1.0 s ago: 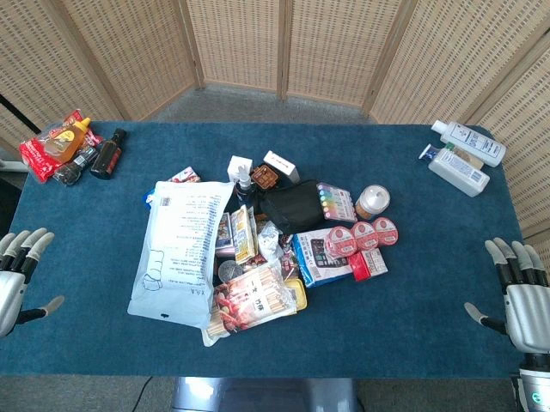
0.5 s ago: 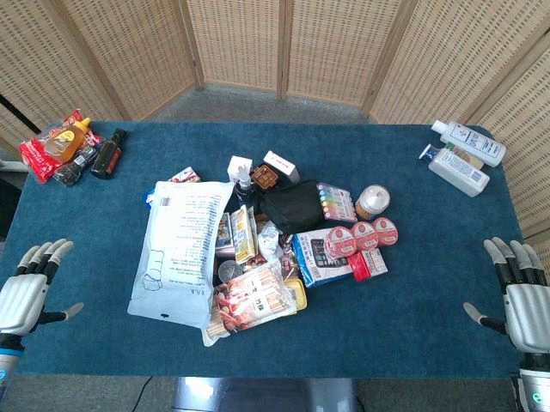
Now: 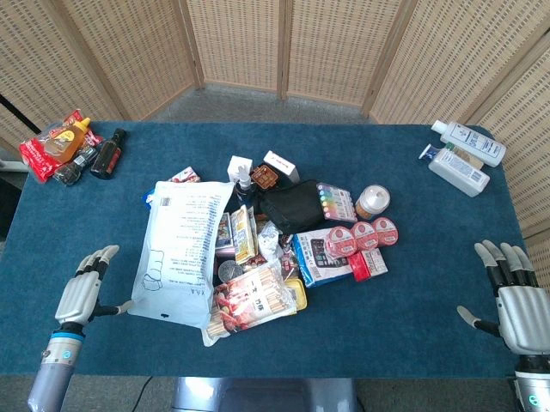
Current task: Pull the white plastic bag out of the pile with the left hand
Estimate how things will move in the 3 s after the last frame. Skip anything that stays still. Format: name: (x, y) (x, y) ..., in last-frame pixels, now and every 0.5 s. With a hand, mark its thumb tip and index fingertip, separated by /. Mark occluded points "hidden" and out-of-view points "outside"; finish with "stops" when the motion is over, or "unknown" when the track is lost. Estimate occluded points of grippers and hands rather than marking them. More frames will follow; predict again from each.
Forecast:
white plastic bag: (180, 252) (180, 252) (181, 249) (184, 241) (177, 229) (158, 207) (146, 182)
left robot hand: (132, 302)/(118, 247) (165, 297)/(151, 244) (168, 291)/(158, 245) (166, 280)/(158, 243) (158, 262)/(151, 232) (145, 235)/(130, 207) (137, 209)/(114, 181)

